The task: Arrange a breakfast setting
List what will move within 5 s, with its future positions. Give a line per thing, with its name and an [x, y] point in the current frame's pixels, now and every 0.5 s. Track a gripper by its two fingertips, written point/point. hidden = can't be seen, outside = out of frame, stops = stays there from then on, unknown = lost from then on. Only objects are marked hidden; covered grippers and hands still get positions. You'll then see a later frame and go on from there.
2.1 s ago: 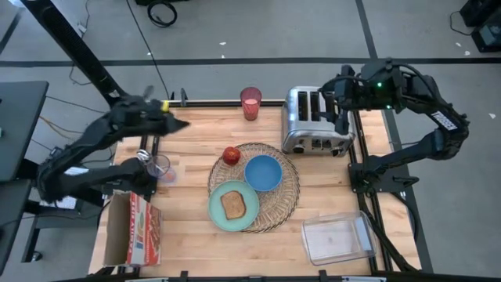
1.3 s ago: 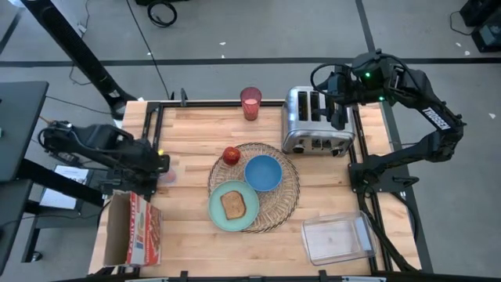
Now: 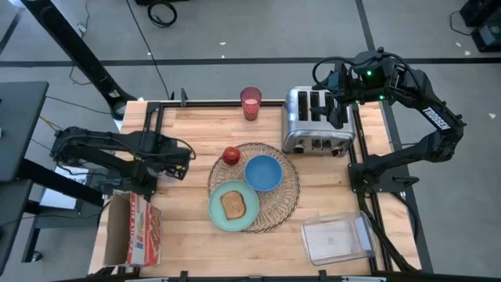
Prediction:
clear plastic cup: [162, 169] [162, 169] [162, 168] [169, 158] [176, 149] [179, 145] [179, 145] [179, 145] [179, 145] [176, 144] [173, 144]
robot's left gripper: [161, 166]/[170, 170] [164, 169]/[171, 172] [170, 169]/[171, 169] [182, 152]/[182, 152] [184, 150]/[185, 151] [182, 149]/[187, 153] [178, 140]/[183, 145] [154, 132]/[164, 133] [162, 130]/[173, 131] [171, 123]/[179, 125] [175, 123]/[177, 124]
robot's right gripper: [307, 109]/[310, 90] [307, 114]/[308, 95] [307, 113]/[308, 93] [305, 111]/[306, 90] [305, 114]/[306, 95] [304, 114]/[305, 94] [304, 113]/[305, 93] [302, 116]/[302, 96] [297, 116]/[298, 98] stops

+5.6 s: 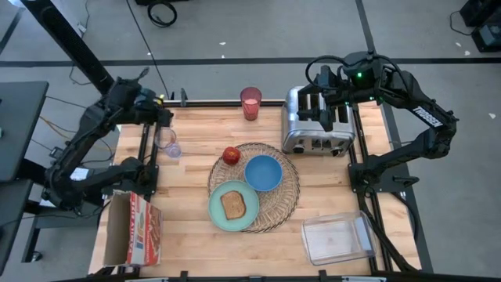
spoon with orange handle: hidden hidden hidden [235, 167] [238, 178] [240, 181] [241, 182] [242, 183] [242, 182] [265, 179] [293, 182]
robot's left gripper: [172, 114]/[173, 115] [165, 110]/[165, 110] [172, 119]/[172, 120] [209, 171]/[208, 173] [219, 190]/[218, 191] [221, 194]/[219, 195] [220, 195]/[219, 196] [220, 195]/[219, 196] [221, 189]/[219, 192] [187, 160]/[180, 174] [166, 148]/[160, 160]
robot's right gripper: [295, 113]/[296, 94] [287, 123]/[283, 103] [252, 153]/[247, 135] [242, 168]/[235, 153] [234, 187]/[228, 171] [233, 189]/[230, 182] [232, 187]/[230, 183] [231, 187]/[230, 184] [231, 185]/[231, 185] [256, 180]/[256, 180] [303, 180]/[303, 180]

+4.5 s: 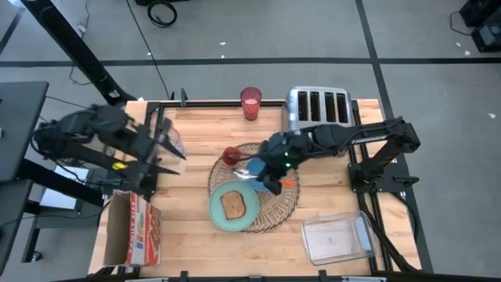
spoon with orange handle: [265, 179] [293, 182] [300, 182] [295, 180] [292, 182] [288, 188] stops
robot's left gripper: [187, 160]/[180, 174] [166, 148]/[160, 160] [166, 153]/[159, 165] [173, 152]/[166, 165] [176, 152]/[168, 164] [176, 150]/[169, 162] [176, 150]/[168, 162] [178, 176]/[173, 185] [137, 216]/[142, 221] [125, 230]/[137, 233] [140, 237]/[146, 238]
robot's right gripper: [256, 180]/[256, 180] [303, 180]/[303, 180] [298, 182]/[298, 182] [293, 176]/[294, 176] [288, 178]/[289, 178] [285, 182]/[288, 182] [288, 179]/[292, 179] [279, 156]/[282, 154] [270, 146]/[274, 143] [267, 161]/[269, 150] [277, 178]/[272, 164]

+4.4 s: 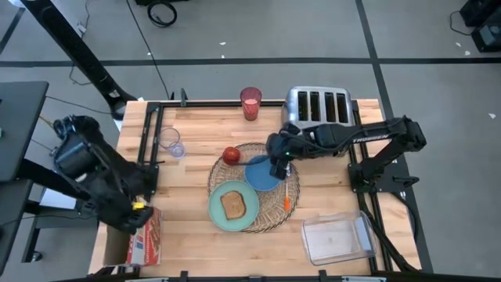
Life cereal box: [135, 229] [138, 227] [141, 225] [146, 223] [154, 220] [160, 219] [162, 217] [161, 214] [172, 208] [202, 177] [230, 138]
robot's left gripper: [123, 230]/[134, 233] [137, 235]/[146, 238] [145, 237]/[145, 237] [144, 237]/[144, 238] [156, 230]/[156, 230] [161, 230]/[161, 230] [163, 227]/[163, 230] [133, 224]/[134, 234] [127, 187]/[125, 194] [153, 149]/[150, 160] [184, 136]/[183, 161]
robot's right gripper: [267, 157]/[270, 147] [273, 177]/[269, 163] [266, 178]/[260, 161] [221, 216]/[212, 193] [200, 220]/[192, 199] [191, 223]/[180, 207] [190, 225]/[182, 210] [187, 221]/[183, 213] [193, 218]/[189, 209] [233, 187]/[229, 175] [260, 151]/[257, 138]

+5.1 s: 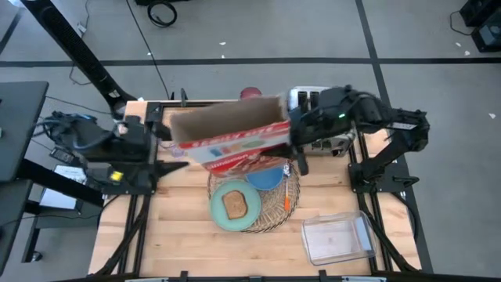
Life cereal box: [233, 136] [235, 133] [238, 131] [227, 119] [208, 103] [226, 108] [234, 110] [251, 120] [280, 145] [303, 163] [312, 168]
robot's left gripper: [191, 138]/[189, 163] [219, 147]/[218, 172] [226, 143]/[227, 159] [215, 130]/[217, 146] [217, 121]/[219, 139] [234, 126]/[237, 144] [238, 125]/[241, 145] [214, 132]/[215, 157] [193, 132]/[199, 148] [191, 119]/[200, 133] [201, 120]/[212, 136]
robot's right gripper: [260, 153]/[257, 140] [257, 150]/[254, 137] [257, 150]/[254, 135] [282, 137]/[278, 109] [290, 132]/[285, 106] [278, 148]/[270, 123] [277, 145]/[271, 128] [294, 143]/[289, 126] [320, 164]/[316, 151] [340, 179]/[338, 169] [349, 182]/[348, 172]

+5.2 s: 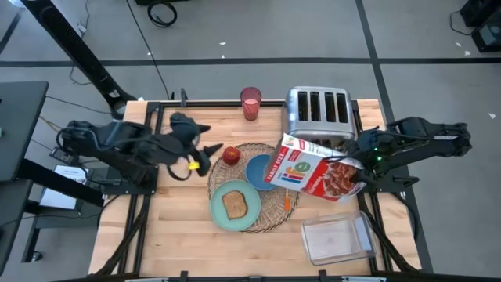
Life cereal box: [315, 168] [315, 169] [317, 172] [317, 175] [316, 178] [315, 180] [318, 179] stops
robot's left gripper: [211, 127]/[222, 144] [211, 132]/[222, 148] [209, 132]/[220, 148] [209, 132]/[219, 148] [207, 132]/[218, 149] [206, 132]/[217, 149] [206, 132]/[217, 149] [203, 131]/[215, 147] [197, 126]/[208, 141] stops
robot's right gripper: [350, 183]/[350, 173] [349, 186]/[351, 178] [348, 188]/[352, 181] [348, 189]/[353, 184] [343, 192]/[349, 189] [341, 193]/[348, 191] [344, 191]/[350, 188] [348, 192]/[353, 189] stops

